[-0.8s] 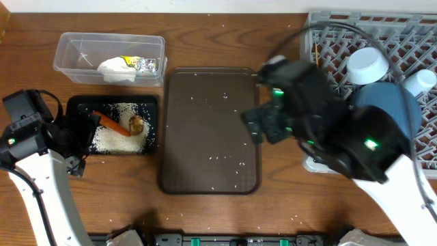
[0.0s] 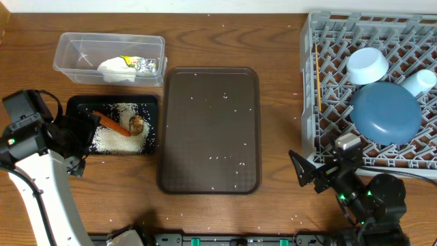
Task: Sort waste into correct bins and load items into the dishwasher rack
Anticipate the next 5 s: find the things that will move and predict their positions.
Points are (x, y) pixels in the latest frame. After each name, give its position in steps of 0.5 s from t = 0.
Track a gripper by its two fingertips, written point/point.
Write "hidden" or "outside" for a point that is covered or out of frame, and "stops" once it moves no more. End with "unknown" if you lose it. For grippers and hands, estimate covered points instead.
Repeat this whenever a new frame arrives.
robot's left gripper: (83, 156)/(96, 121) (83, 156)/(96, 121) (83, 156)/(96, 121) (83, 156)/(96, 121) (83, 156)/(96, 121) (83, 156)/(96, 121) (83, 157)/(96, 122) (119, 148)/(141, 125) (136, 160)/(157, 144) (130, 151)/(160, 144) (124, 141)/(158, 138)
robot's right gripper: (293, 149)/(325, 135) (299, 147)/(331, 136) (311, 142)/(345, 138) (313, 141)/(349, 137) stops

